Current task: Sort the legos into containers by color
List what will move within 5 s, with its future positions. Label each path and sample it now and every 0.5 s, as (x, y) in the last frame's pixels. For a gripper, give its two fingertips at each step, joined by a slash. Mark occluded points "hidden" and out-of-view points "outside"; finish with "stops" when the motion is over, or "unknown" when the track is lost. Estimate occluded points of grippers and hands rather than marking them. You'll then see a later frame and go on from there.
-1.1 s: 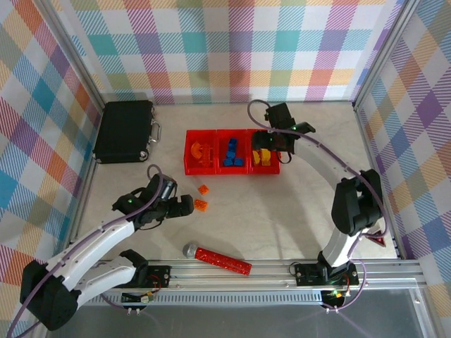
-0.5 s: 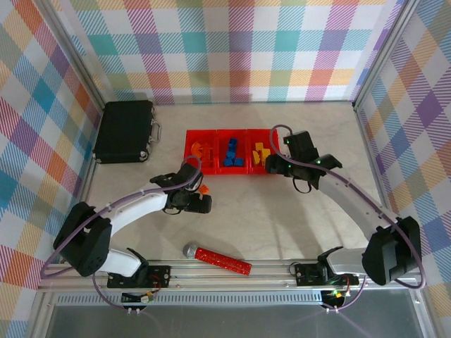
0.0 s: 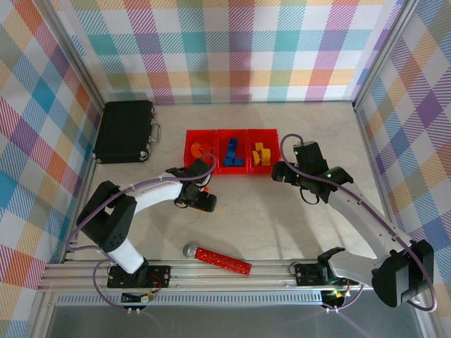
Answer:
larger orange lego brick: (201, 205) (199, 205) (197, 204) hidden (197, 151) stops
robot's left gripper: (190, 201)/(209, 206) (193, 201)/(206, 205) (194, 201)/(204, 204) (199, 170)/(209, 171) (192, 145)/(202, 145) (192, 143)/(205, 141) (184, 136)/(206, 134) (172, 176)/(196, 170) (182, 193)/(203, 185) (191, 192)/(207, 185) (198, 190)/(210, 185)
robot's right gripper: (277, 171)/(299, 174) (279, 171)/(301, 174) (279, 171)/(301, 174) (279, 172)/(302, 175) (281, 176)/(304, 180) (280, 180)/(302, 184) (279, 181)/(302, 184) (275, 180)/(297, 184) stops

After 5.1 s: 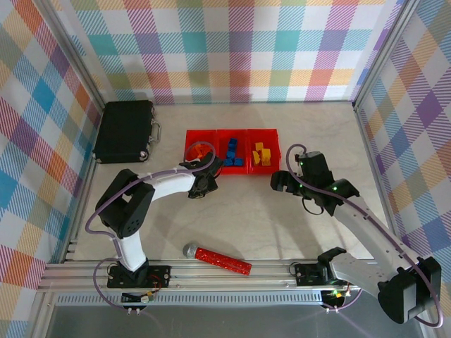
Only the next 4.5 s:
robot's left gripper: (198, 190)/(209, 185) (198, 190)/(206, 188) (199, 190)/(205, 189) (195, 169)/(200, 167) (188, 143)/(194, 142) (192, 142)/(205, 139) (169, 136)/(194, 130) (146, 169)/(172, 166) (128, 177)/(155, 171) (145, 172)/(169, 170)
robot's right gripper: (275, 180)/(297, 183) (277, 179)/(299, 183) (277, 179)/(300, 183) (278, 180)/(300, 183) (281, 181)/(305, 185) (291, 185)/(317, 190) (299, 185)/(326, 189) (300, 177)/(328, 178) (303, 172)/(328, 173) (298, 164)/(322, 165)

